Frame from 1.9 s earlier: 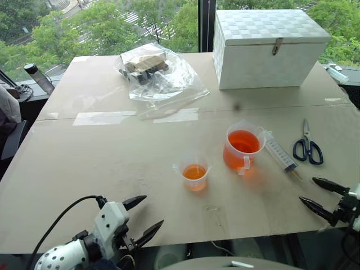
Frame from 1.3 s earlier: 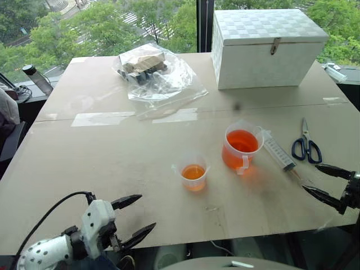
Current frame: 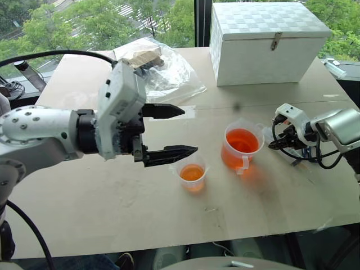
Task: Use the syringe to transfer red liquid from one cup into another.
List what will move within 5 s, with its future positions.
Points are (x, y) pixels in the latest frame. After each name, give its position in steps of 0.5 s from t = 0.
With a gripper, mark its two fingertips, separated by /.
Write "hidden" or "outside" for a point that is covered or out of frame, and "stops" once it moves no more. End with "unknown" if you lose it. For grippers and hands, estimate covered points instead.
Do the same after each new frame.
large clear plastic syringe: (281, 148) (272, 134) (261, 117) (248, 105) (246, 107) (247, 109) (249, 108) (252, 107) (252, 107) (251, 107) (248, 103)
left gripper: (185, 113)/(198, 148) (200, 91)/(213, 125) (216, 63)/(230, 97) (230, 44)/(244, 75) (247, 65)/(251, 73) (253, 70)/(256, 81) (257, 73)/(261, 81) (263, 73)/(266, 79) (264, 72)/(267, 77) (263, 69)/(266, 74) (258, 63)/(261, 70)
right gripper: (279, 137)/(268, 146) (273, 125)/(259, 133) (265, 109)/(248, 117) (255, 98)/(235, 105) (252, 100)/(233, 106) (253, 102)/(234, 108) (255, 103)/(235, 109) (257, 103)/(238, 109) (257, 104)/(238, 110) (256, 105)/(237, 111) (252, 105)/(233, 111)

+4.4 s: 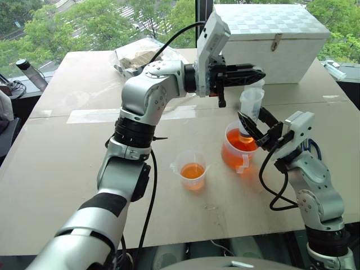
large clear plastic syringe: (251, 107) (249, 106) (243, 93) (236, 80) (224, 76) (210, 96) (197, 115) (191, 123) (190, 123) (189, 125) (188, 126)
left gripper: (263, 70)/(266, 75) (262, 66)/(265, 72) (239, 52)/(243, 62) (216, 38)/(220, 53) (196, 29)/(200, 47) (197, 41)/(198, 59) (198, 53)/(197, 71) (200, 69)/(199, 84) (200, 81)/(200, 87) (200, 90)/(199, 94) (200, 92)/(200, 99)
right gripper: (256, 105)/(237, 111) (254, 107)/(235, 113) (247, 96)/(227, 104) (241, 86)/(218, 94) (229, 83)/(205, 93) (214, 97)/(194, 109) (199, 112)/(184, 126) (193, 118)/(179, 133) (192, 119)/(179, 134) stops

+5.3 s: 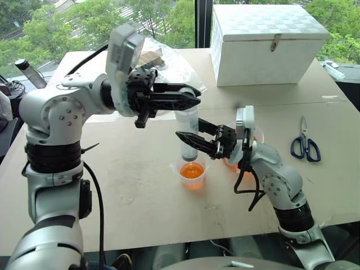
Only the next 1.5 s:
large clear plastic syringe: (188, 126) (225, 107) (268, 87) (298, 96)
left gripper: (201, 93)/(201, 101) (183, 96)/(184, 110) (156, 104)/(162, 117) (142, 124)/(149, 136)
right gripper: (189, 118)/(175, 132) (228, 101)/(212, 112) (275, 83)/(254, 91) (305, 87)/(285, 96)

